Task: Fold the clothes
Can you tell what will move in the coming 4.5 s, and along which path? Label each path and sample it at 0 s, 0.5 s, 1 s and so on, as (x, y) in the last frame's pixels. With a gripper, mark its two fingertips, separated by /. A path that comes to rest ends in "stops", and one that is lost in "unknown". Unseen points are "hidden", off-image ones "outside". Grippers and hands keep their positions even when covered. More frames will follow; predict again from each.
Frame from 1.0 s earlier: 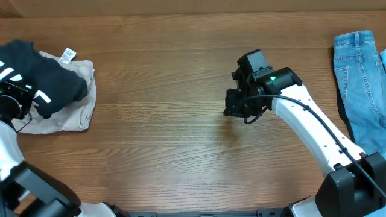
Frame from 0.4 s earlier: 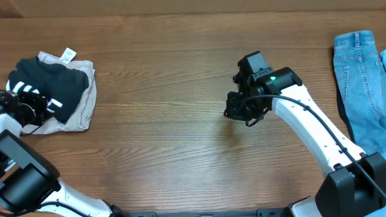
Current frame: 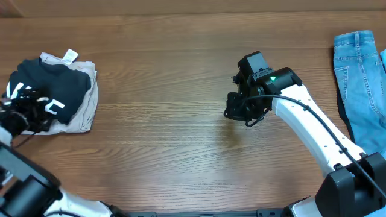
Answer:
robot's left gripper: (54, 113)/(46, 89) (53, 101)/(61, 82) (81, 122)/(125, 130) (81, 125)/(124, 133) (81, 125)/(124, 133) (81, 125)/(124, 133) (81, 125)/(124, 133) (78, 120)/(122, 128) (115, 135)/(146, 141) (117, 135)/(147, 142)
robot's right gripper: (230, 119)/(230, 119) (227, 113)/(229, 113) (257, 88)/(294, 80) (271, 110)/(310, 101) (288, 127)/(324, 125) (265, 141)/(293, 139) (261, 144)/(288, 142) stops

